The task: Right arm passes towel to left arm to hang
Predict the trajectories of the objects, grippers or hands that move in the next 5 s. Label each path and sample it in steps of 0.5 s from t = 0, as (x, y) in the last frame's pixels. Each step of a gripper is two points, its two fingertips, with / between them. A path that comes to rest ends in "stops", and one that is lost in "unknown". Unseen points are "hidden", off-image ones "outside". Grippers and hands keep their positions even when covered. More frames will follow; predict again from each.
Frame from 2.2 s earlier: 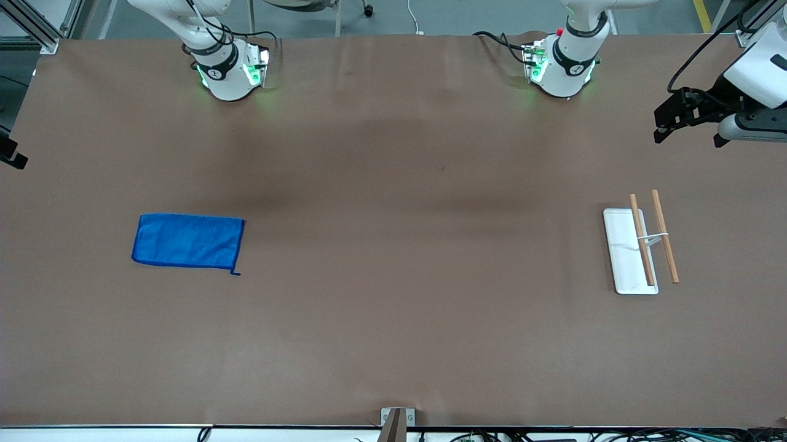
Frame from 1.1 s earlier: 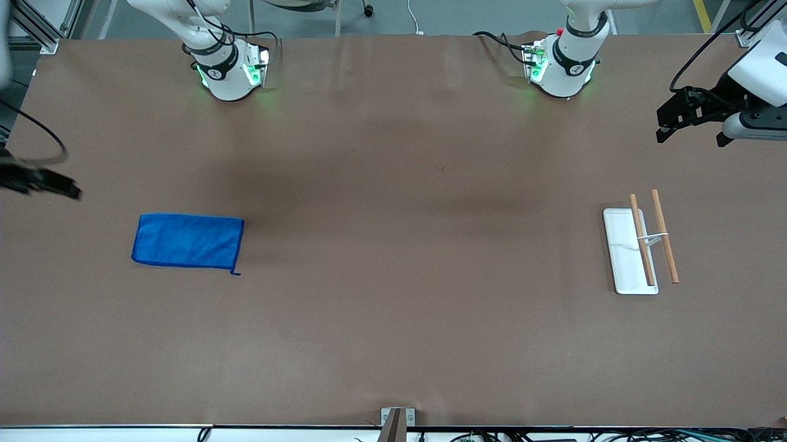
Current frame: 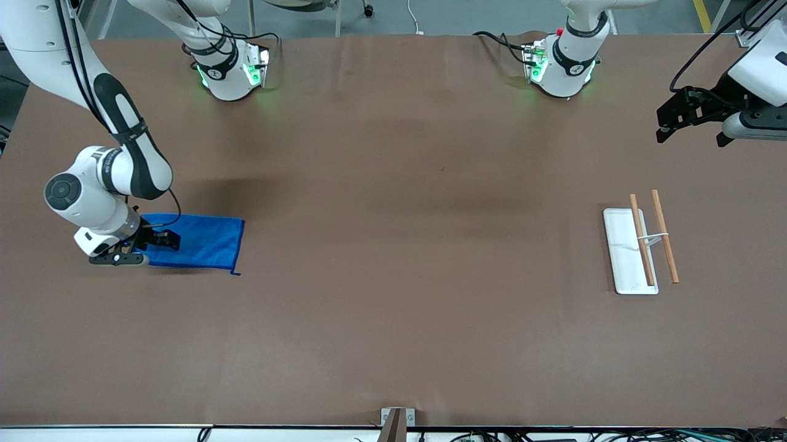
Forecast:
blue towel: (188, 241) (188, 241) (188, 241) (188, 241) (172, 237) (219, 224) (282, 208) (353, 188) (415, 174) (425, 175) (429, 176)
robot's left gripper: (660, 139)/(715, 143) (659, 145)/(713, 149) (653, 155)/(706, 159) (651, 174)/(703, 178) (649, 168)/(699, 172) (591, 199)/(630, 207) (527, 226)/(546, 239) (475, 232)/(473, 243) (431, 209)/(419, 218) (439, 188)/(421, 195) (449, 184)/(432, 188)
robot's right gripper: (144, 247)/(174, 247) (158, 242)/(183, 241) (168, 242)/(178, 242) (172, 241)/(173, 241) (148, 231)/(148, 231) (188, 214)/(189, 214) (271, 196)/(272, 196) (347, 172)/(348, 172) (413, 158)/(413, 158) (426, 158)/(427, 158) (426, 158)/(426, 158)

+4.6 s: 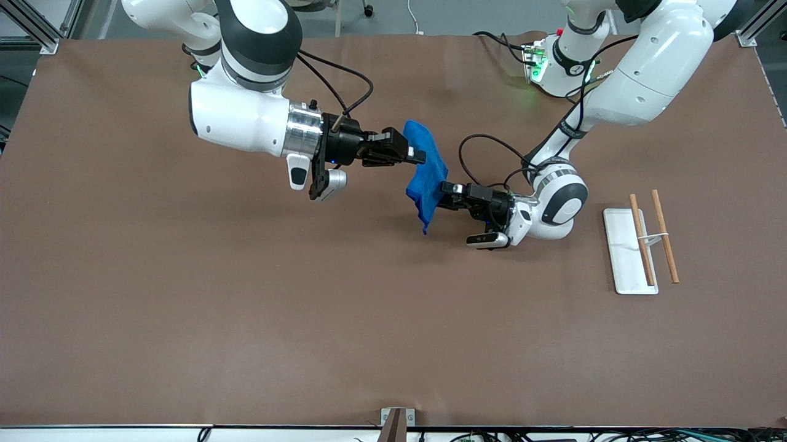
blue towel: (425, 174) (430, 176) (440, 184) (482, 226) (520, 245) (606, 247) (641, 241) (665, 237) (672, 237) (656, 237) (641, 237)
robot's left gripper: (441, 185)/(422, 192) (450, 184)/(434, 189) (445, 188)/(444, 188) (482, 218)/(482, 218) (543, 236)/(543, 235) (609, 235)/(610, 234) (660, 228)/(661, 228) (705, 224)/(706, 224) (716, 225)/(717, 224) (714, 226)/(718, 224) (722, 239)/(749, 230)
robot's right gripper: (426, 158)/(427, 158) (426, 158)/(426, 158) (426, 159)/(426, 158) (406, 175)/(416, 170) (290, 219)/(322, 216) (142, 208)/(180, 215) (27, 162)/(71, 170) outside/(20, 147) outside/(27, 148) stops

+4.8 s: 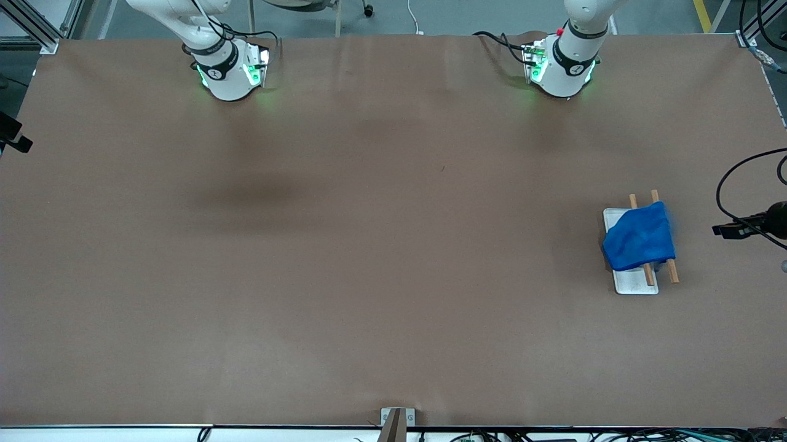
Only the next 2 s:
robot's left gripper: (715, 231)/(732, 224) (733, 245)/(771, 236) (753, 227)/outside (733, 204)/(786, 199) (699, 176)/(751, 173)

